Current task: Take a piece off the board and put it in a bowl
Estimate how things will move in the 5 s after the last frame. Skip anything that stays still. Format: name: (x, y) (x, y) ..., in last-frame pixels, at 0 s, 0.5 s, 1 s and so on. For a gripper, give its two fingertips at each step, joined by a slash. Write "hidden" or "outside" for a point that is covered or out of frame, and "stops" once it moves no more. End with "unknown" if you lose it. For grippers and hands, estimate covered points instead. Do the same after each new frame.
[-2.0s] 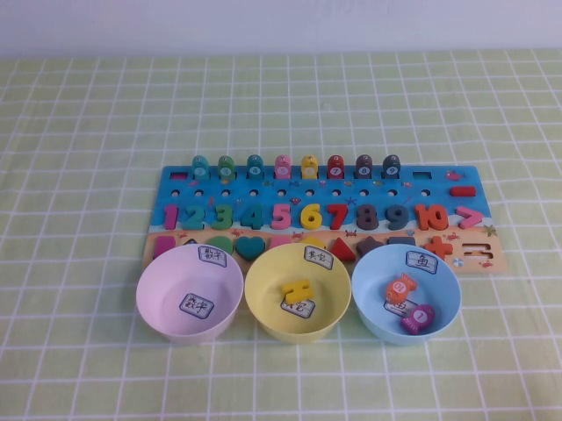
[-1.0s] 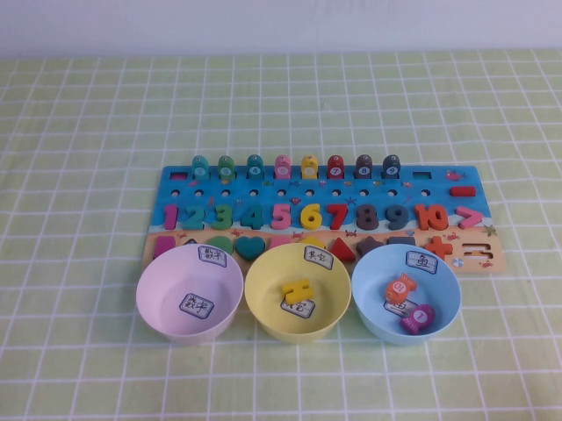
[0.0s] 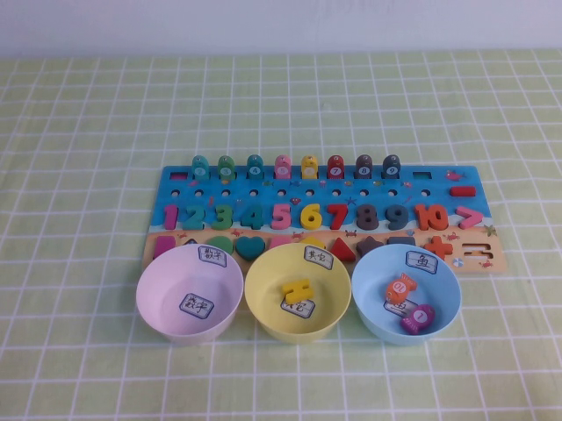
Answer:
robot's left gripper: outside outside outside outside outside outside outside outside (81, 92)/(81, 92) (158, 148)/(158, 148) (189, 176)/(189, 176)

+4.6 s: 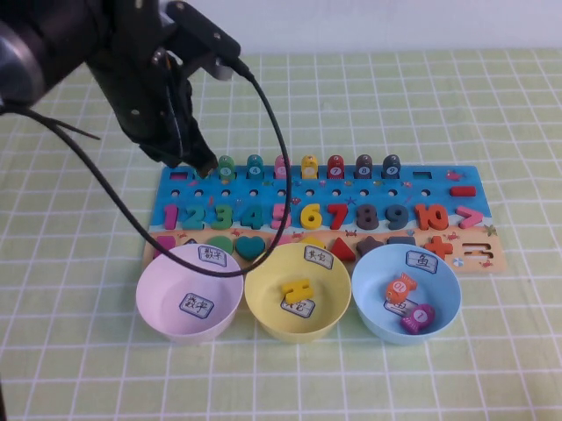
robot's left gripper: (173, 157)/(173, 157) (198, 182)/(198, 182) (238, 218)/(238, 218) (242, 200)/(261, 206) (244, 205)/(267, 212) (245, 211)/(268, 218) (245, 214)/(268, 221) (246, 215)/(267, 220) (249, 215)/(264, 220) (248, 217)/(263, 221) (249, 211)/(264, 215)

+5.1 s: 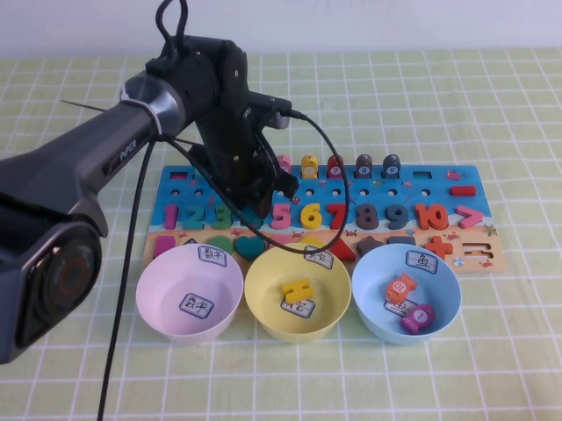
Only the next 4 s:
teal number 4 piece: (250, 209) (241, 163) (181, 270) (197, 295) (211, 314) stops
robot's left gripper: (249, 209)/(264, 213) (237, 158)/(253, 164) (177, 261)/(194, 268) (190, 273)/(209, 282) (182, 226)/(194, 231) (105, 209)/(106, 209) (27, 310)/(27, 311) (20, 350)/(21, 350) outside

